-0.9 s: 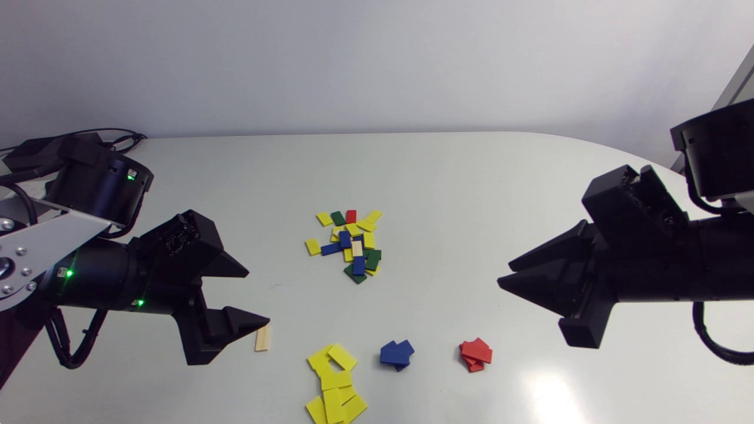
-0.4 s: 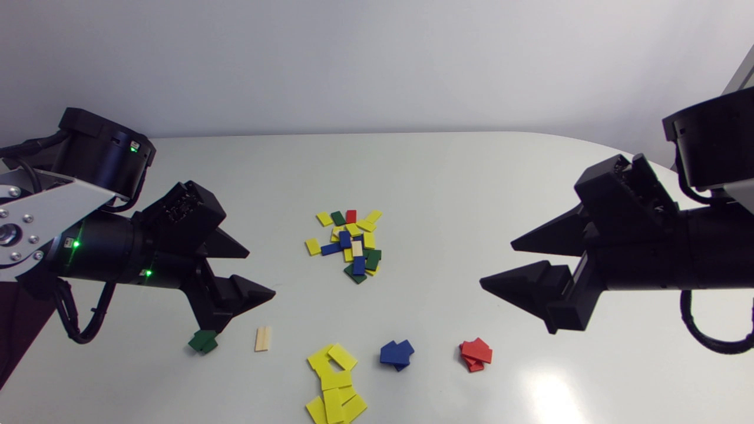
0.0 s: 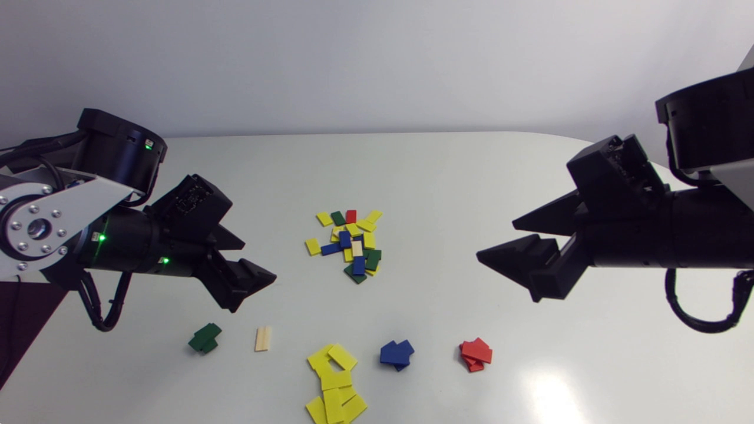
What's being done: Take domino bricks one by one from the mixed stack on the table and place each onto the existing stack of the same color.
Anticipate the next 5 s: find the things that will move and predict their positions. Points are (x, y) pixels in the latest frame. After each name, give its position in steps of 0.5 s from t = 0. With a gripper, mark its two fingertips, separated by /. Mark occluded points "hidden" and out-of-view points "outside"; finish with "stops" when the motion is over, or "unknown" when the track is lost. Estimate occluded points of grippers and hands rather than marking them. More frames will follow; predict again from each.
robot's left gripper: (243, 250)/(275, 288) (253, 247)/(287, 278) (258, 229)/(294, 254) (245, 227)/(282, 249) (243, 226)/(280, 247) stops
robot's right gripper: (473, 263)/(512, 229) (425, 258)/(463, 226) (370, 246)/(405, 220) (328, 264)/(362, 239) (331, 279)/(364, 255) (329, 281)/(364, 260) (324, 283)/(360, 265) (333, 279)/(369, 265) (337, 279)/(372, 266) (353, 279)/(388, 267) (333, 280)/(369, 263)

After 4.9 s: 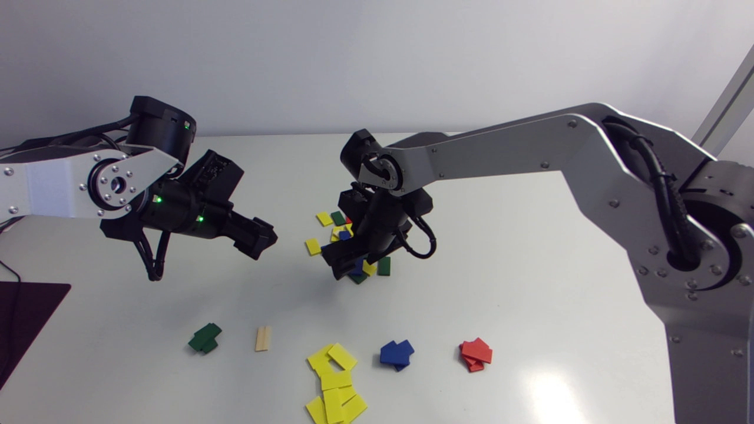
blue domino brick: (356, 266) (356, 266) (356, 266) (358, 266) hidden hidden (401, 297) (396, 314) (392, 332) (393, 339) (393, 346)
robot's left gripper: (239, 224)/(277, 246) (237, 223)/(275, 245) (238, 223)/(276, 245) (238, 223)/(276, 245) (238, 223)/(276, 245) (239, 223)/(277, 245) (247, 227)/(284, 250) (279, 238)/(313, 267) (292, 251)/(324, 281) (297, 253)/(329, 284) (299, 254)/(330, 286)
robot's right gripper: (336, 282)/(371, 265) (333, 275)/(367, 258) (344, 275)/(373, 261) (351, 277)/(372, 266) (360, 273)/(368, 269) (378, 270)/(386, 265) (405, 306)/(413, 299) (411, 340)/(418, 331) (404, 355)/(410, 344) (405, 364)/(411, 353) (408, 372)/(414, 361)

